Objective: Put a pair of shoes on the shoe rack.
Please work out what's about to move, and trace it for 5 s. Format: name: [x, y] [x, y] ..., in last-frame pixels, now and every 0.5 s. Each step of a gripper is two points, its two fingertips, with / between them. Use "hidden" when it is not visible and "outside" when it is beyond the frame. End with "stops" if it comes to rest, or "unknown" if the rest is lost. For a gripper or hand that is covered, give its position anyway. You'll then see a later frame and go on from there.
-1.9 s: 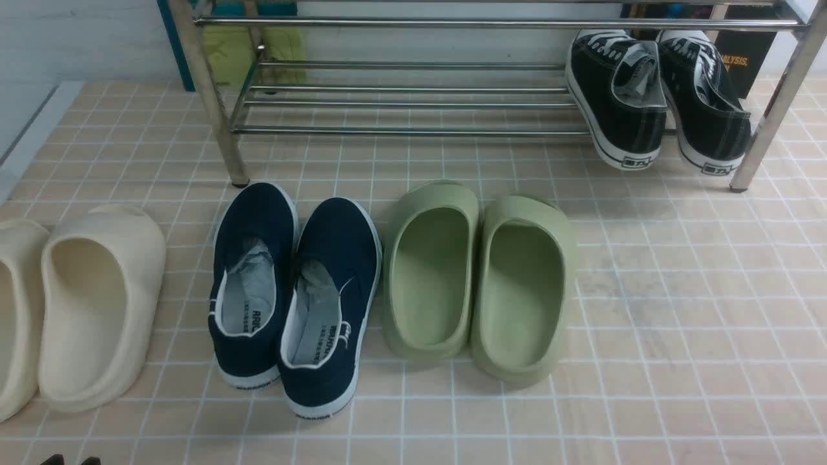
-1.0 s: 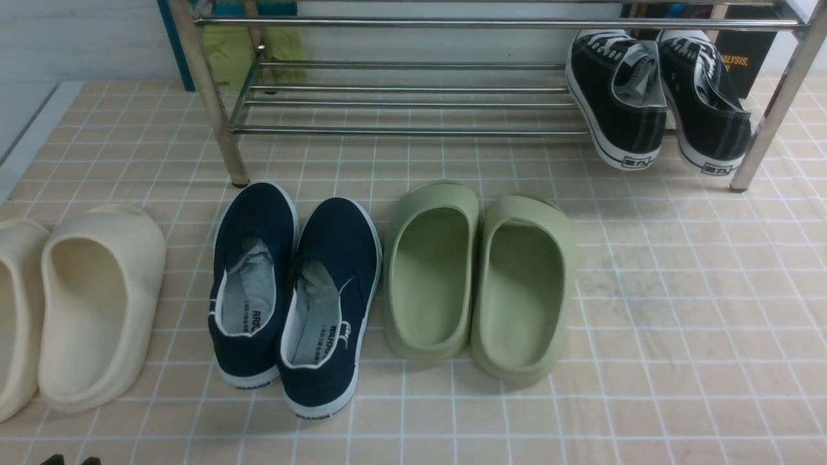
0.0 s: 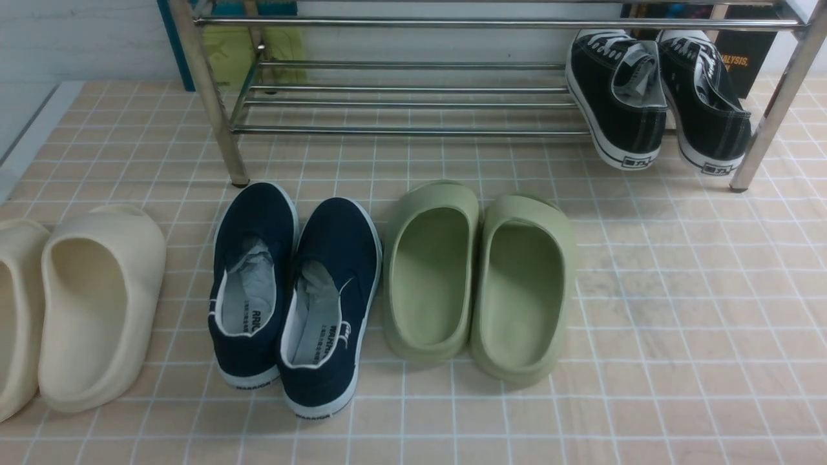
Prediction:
navy canvas shoe: [253, 284] [253, 284] [253, 284] [253, 284] [253, 284] [255, 269] [261, 194] [282, 138] [295, 100] [306, 80] [310, 87]
robot's left gripper: outside outside outside [178, 224]/[183, 224] [210, 281]/[257, 275] [244, 303]/[249, 303] [225, 223]/[229, 223] [268, 147]/[271, 147] [307, 111]/[311, 111] [307, 96]/[311, 96] [282, 53]/[312, 53]

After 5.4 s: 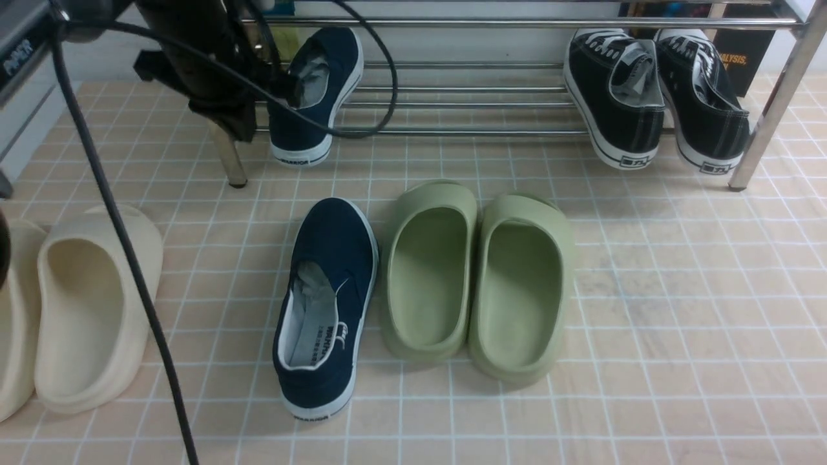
navy canvas shoe: [314, 93] [320, 83] [324, 75] stops
navy canvas shoe: [327, 307] [327, 307] [327, 307] [327, 307] [327, 307] [327, 307] [327, 307] [332, 212] [359, 140] [379, 134] [379, 123]
robot's left gripper: [278, 118]/[279, 118] [309, 120]/[309, 120] [313, 95]/[313, 95] [314, 82]/[315, 82] [257, 76]/[261, 77] [266, 199]/[274, 199] [289, 287]/[324, 287] [304, 253]/[307, 254] [350, 158]/[353, 158] [381, 177]/[383, 177] [374, 152]/[376, 153]

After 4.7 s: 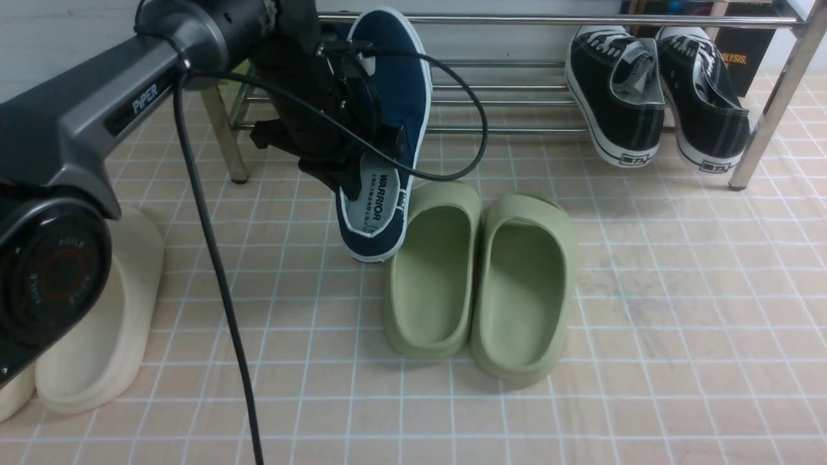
navy canvas shoe: [382, 134] [377, 115] [377, 114] [392, 173] [418, 103] [413, 76] [415, 88] [415, 88] [415, 88] [407, 84] [386, 83]
robot's left gripper: [380, 177]/[382, 178] [373, 139]/[375, 140] [360, 90]/[363, 90] [374, 173]/[378, 173] [418, 84]/[421, 83] [410, 74]/[419, 73] [400, 69]/[420, 67] [390, 34]/[412, 32] [408, 75]/[416, 74] [395, 56]/[398, 55] [371, 52]/[374, 51]

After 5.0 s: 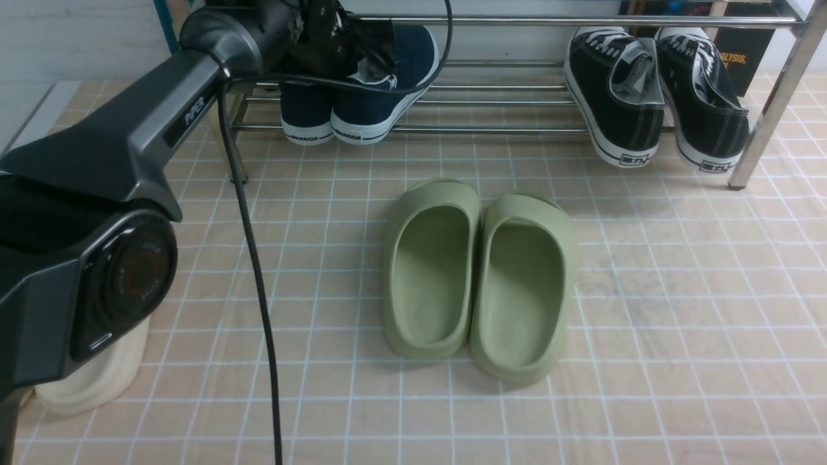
robot's left gripper: [371, 52]/[374, 51] [365, 49]/[388, 43] [342, 11]/[346, 11] [378, 148]/[378, 148] [382, 126]/[384, 126] outside outside outside [98, 379]/[102, 381] [121, 460]/[126, 463] [95, 450]/[103, 452]

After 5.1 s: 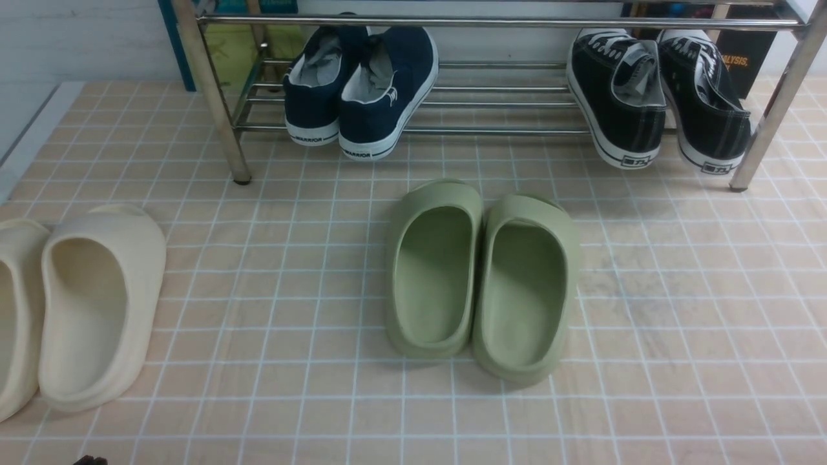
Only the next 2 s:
robot's left gripper: [100, 451]/[108, 453] [93, 451]/[100, 453] [85, 451]/[93, 452] stops

